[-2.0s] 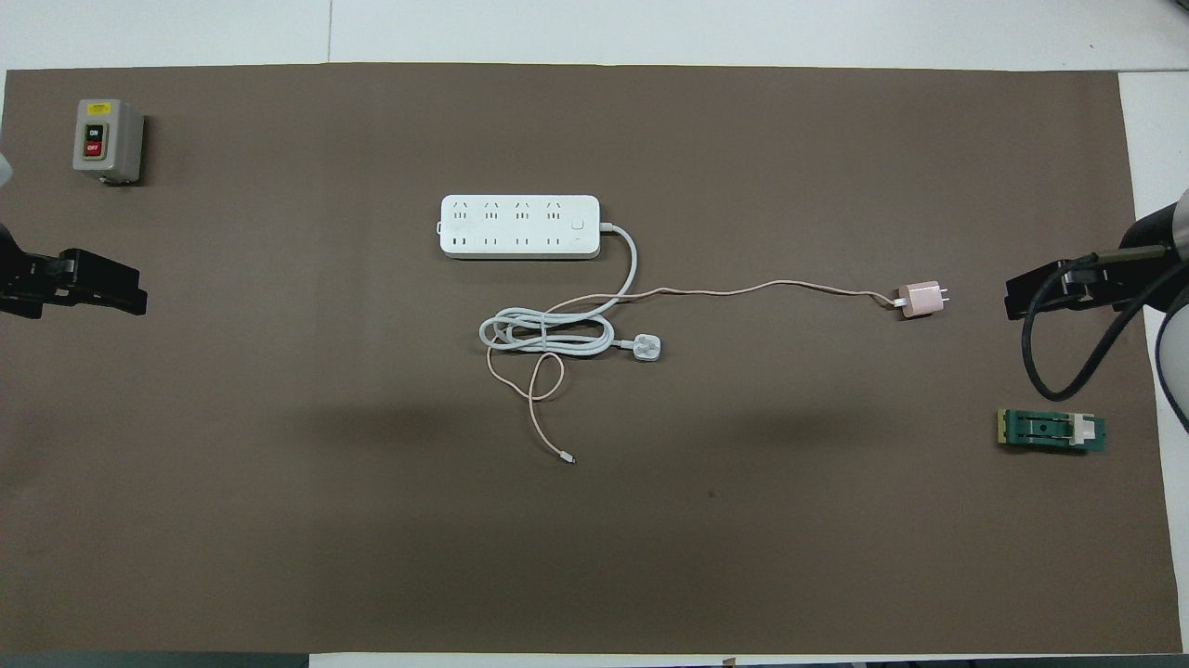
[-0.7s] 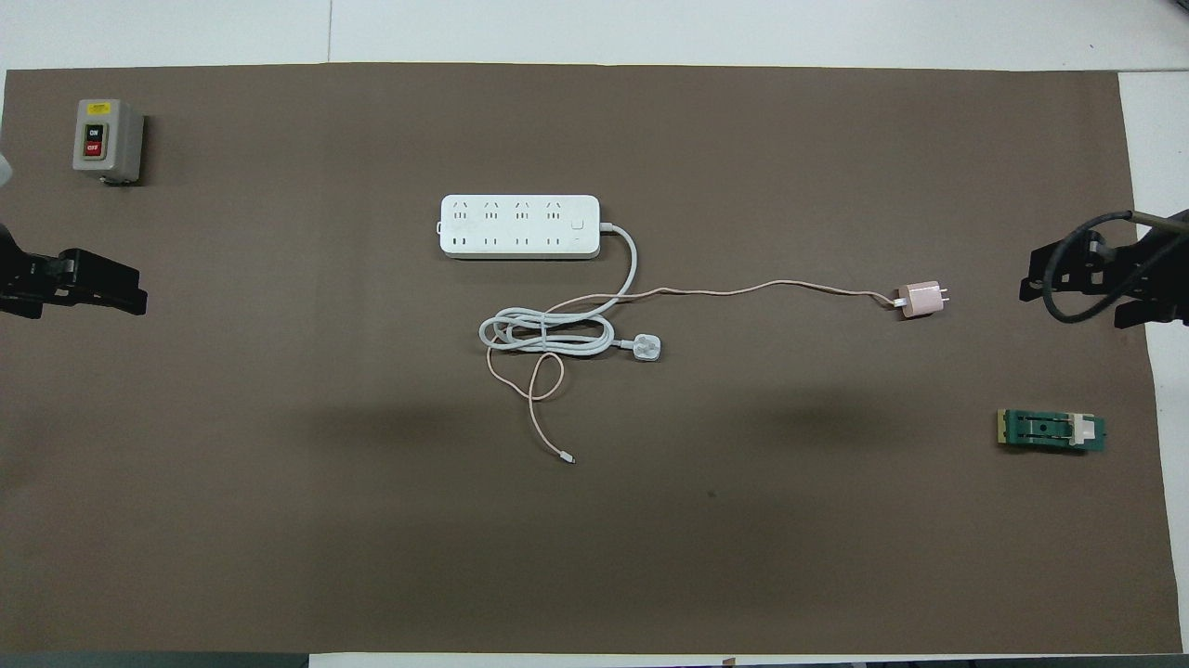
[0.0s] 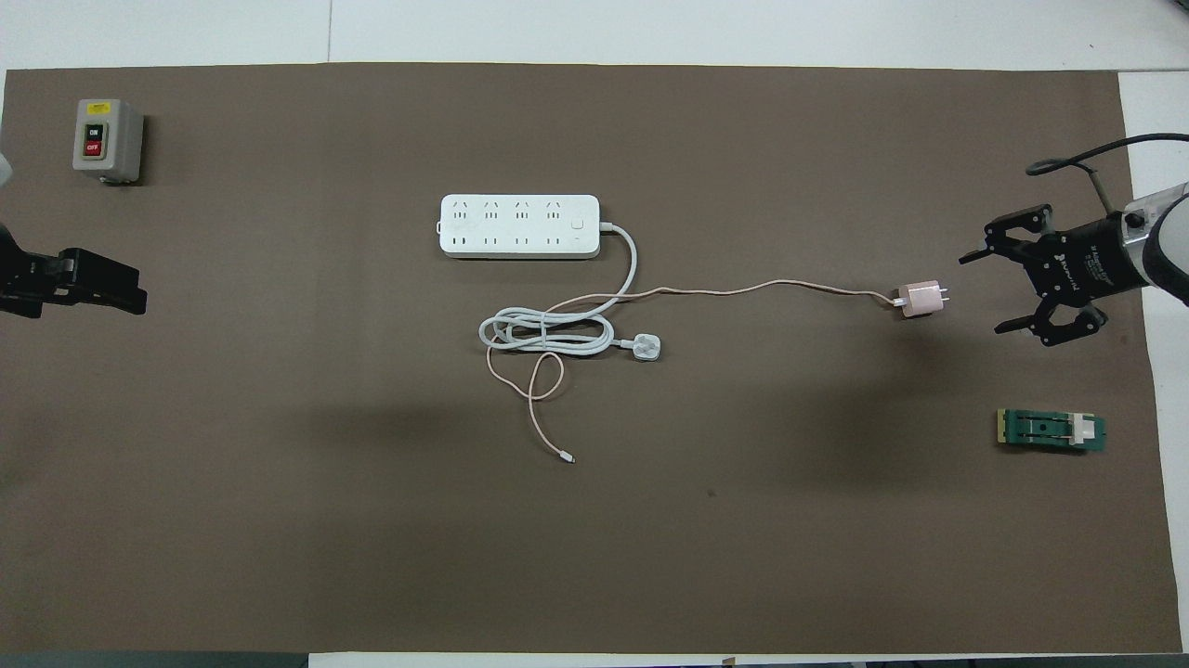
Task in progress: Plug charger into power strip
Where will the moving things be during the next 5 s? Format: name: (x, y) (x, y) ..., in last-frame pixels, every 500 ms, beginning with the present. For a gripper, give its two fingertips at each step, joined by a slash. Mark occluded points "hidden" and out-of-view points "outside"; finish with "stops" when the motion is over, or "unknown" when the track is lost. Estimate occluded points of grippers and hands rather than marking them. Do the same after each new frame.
pink charger: (920, 299) (920, 299) (920, 299) (920, 299) (919, 299) (902, 294) (812, 254) (653, 253) (532, 285) (507, 310) (504, 302)
robot's left gripper: (134, 303)/(35, 308) (134, 303)/(35, 308) (134, 303)/(35, 308) (134, 303)/(35, 308) (134, 303)/(35, 308) (134, 303)/(35, 308) (134, 303)/(35, 308) (134, 303)/(35, 308) (134, 303)/(35, 308) (134, 311)/(36, 317) (183, 287)/(125, 312)
robot's right gripper: (997, 325)/(964, 262) (954, 334)/(929, 275) (948, 330)/(925, 272) (942, 328)/(921, 271) (929, 315)/(918, 284) (917, 310)/(904, 280) (823, 273)/(810, 238) (668, 275)/(660, 235) (546, 309)/(542, 268) (526, 331)/(520, 291) (522, 324)/(517, 284)

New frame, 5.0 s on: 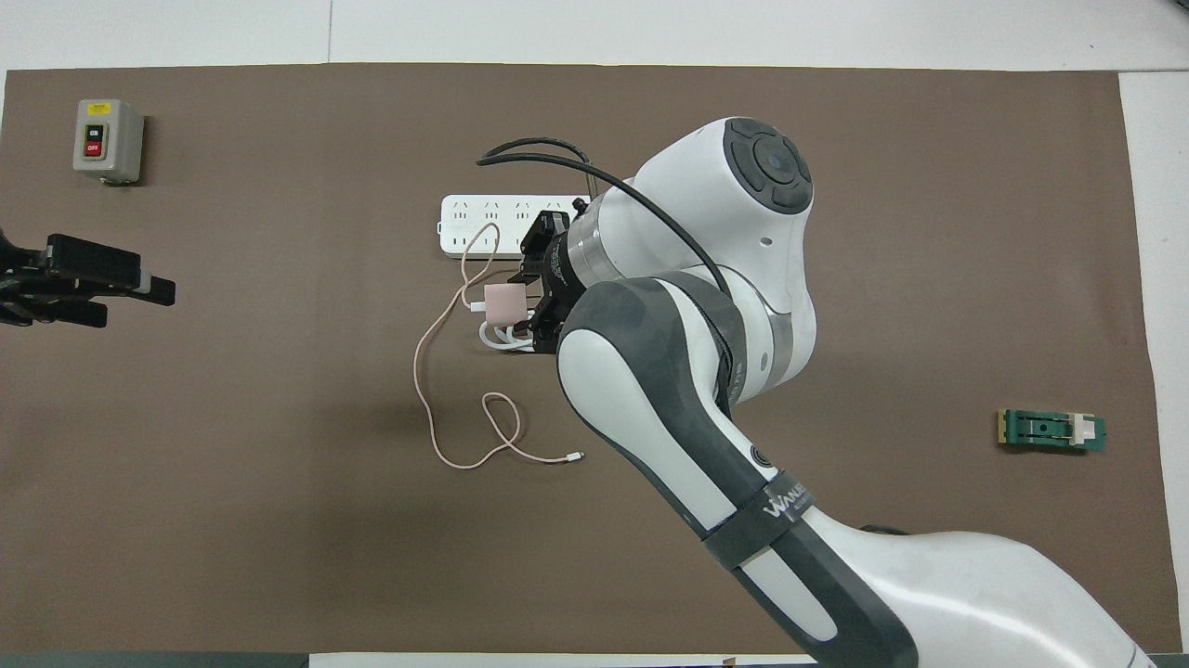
pink charger: (503, 302) (510, 297) (513, 297) (513, 297) (514, 295) (515, 293) (515, 291) (518, 290) (467, 273) (352, 253) (242, 234)
robot's left gripper: (171, 291)/(109, 315) (301, 263)/(281, 289) (417, 275)/(414, 289) (465, 294)/(471, 308) (489, 291)/(500, 308) (512, 291)/(521, 309) (519, 292)/(523, 302) (523, 293)/(525, 300) (482, 276)/(483, 283) (349, 262)/(345, 265) (232, 259)/(223, 257)
robot's right gripper: (522, 325)/(517, 285) (527, 320)/(522, 280) (529, 319)/(524, 279) (529, 319)/(525, 279) (531, 318)/(527, 278) (531, 317)/(527, 277) (532, 316)/(527, 276) (534, 315)/(530, 275) (551, 320)/(544, 241) (632, 269)/(621, 186) (783, 260)/(740, 188)

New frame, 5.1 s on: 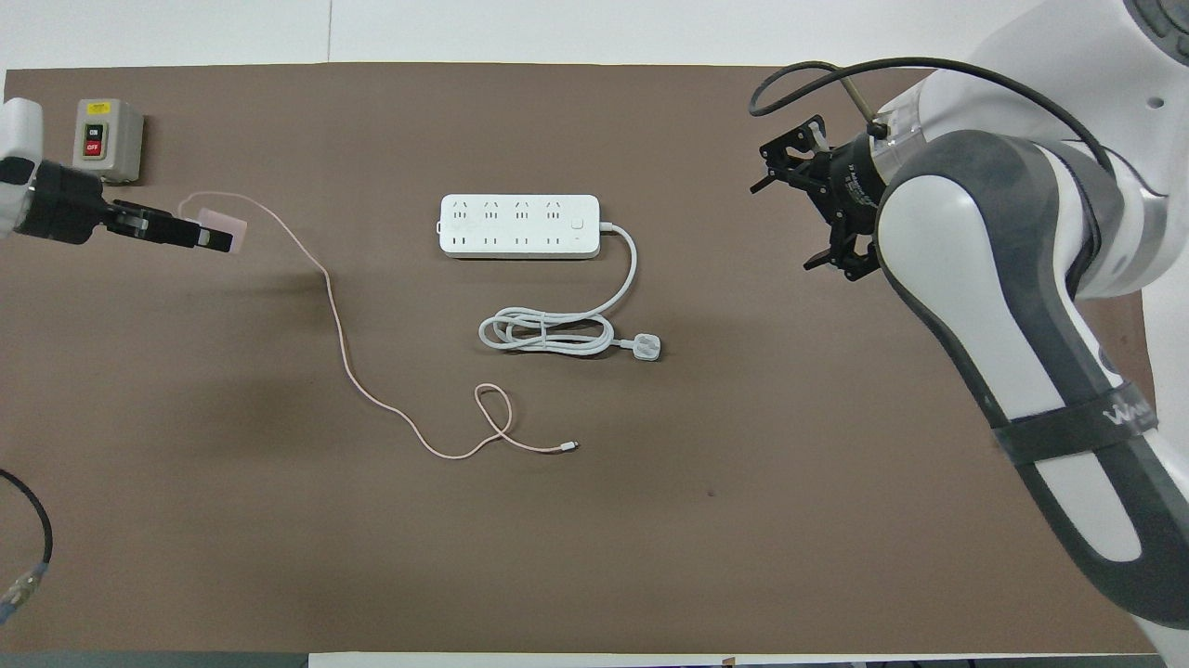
pink charger: (221, 230) (308, 191) (422, 201) (438, 209) (445, 220) (450, 229) (454, 233) (460, 232) (457, 231) (457, 236) hidden
robot's left gripper: (225, 238)/(214, 235) (317, 194)/(306, 180) (418, 218)/(412, 199) (430, 221)/(429, 199) (435, 231)/(434, 209) (442, 238)/(441, 217) (445, 250)/(444, 228) stops
robot's right gripper: (813, 259)/(763, 191) (927, 222)/(847, 201) (1050, 218)/(958, 226) (1092, 316)/(994, 331) (1100, 320)/(1001, 335) (1109, 319)/(1009, 332) (1097, 318)/(999, 331) stops

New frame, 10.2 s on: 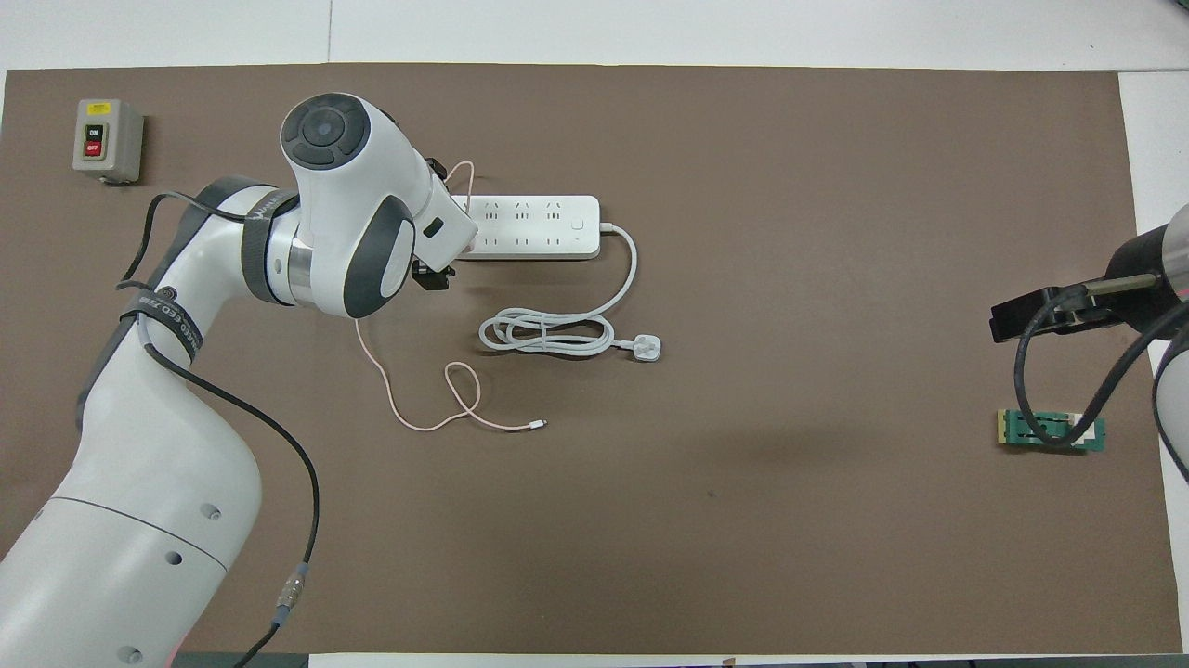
robot's left gripper: (448, 269)/(446, 205) (450, 268)/(446, 204) (450, 268)/(446, 204) (452, 264)/(437, 202) (451, 264)/(436, 202) (451, 264)/(436, 202) (442, 259)/(421, 198) (337, 220)/(293, 154) (337, 220)/(293, 154) (220, 252)/(160, 175) (268, 302)/(217, 229)

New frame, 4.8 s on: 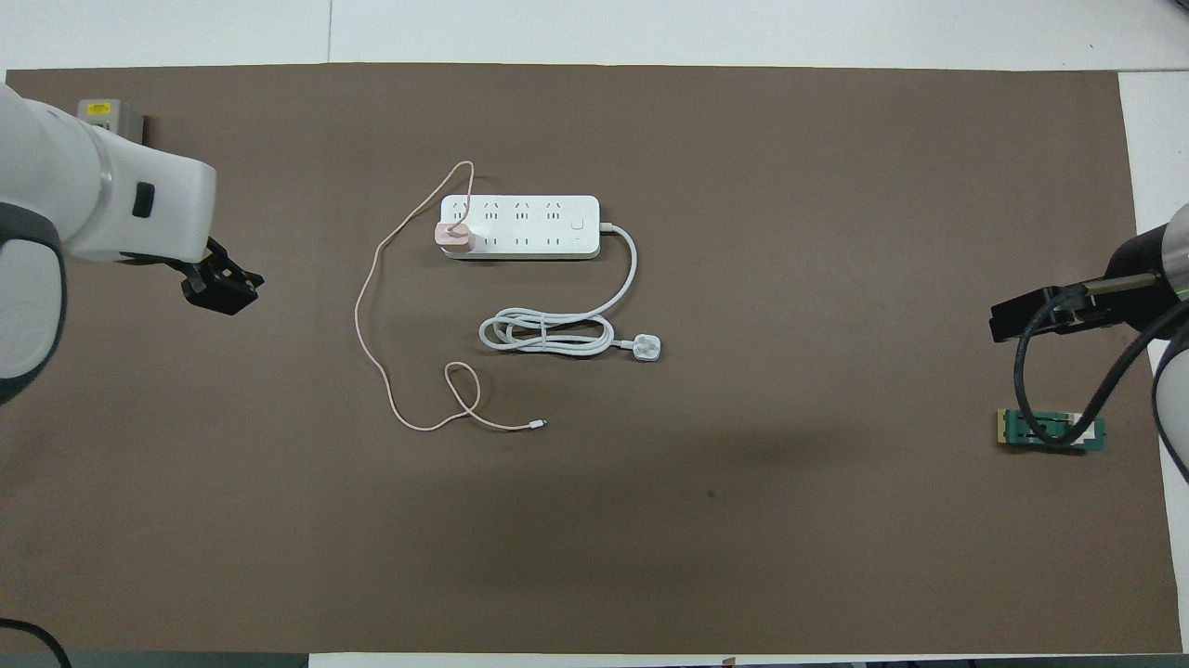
robot's left gripper: (247, 278)/(192, 204) (265, 308)/(214, 234) (265, 308)/(214, 234) (265, 308)/(214, 234) (265, 307)/(214, 234) (265, 307)/(214, 234) (265, 307)/(214, 234) (265, 307)/(214, 234) (266, 307)/(214, 234) (266, 307)/(214, 234) (254, 294)/(199, 222)

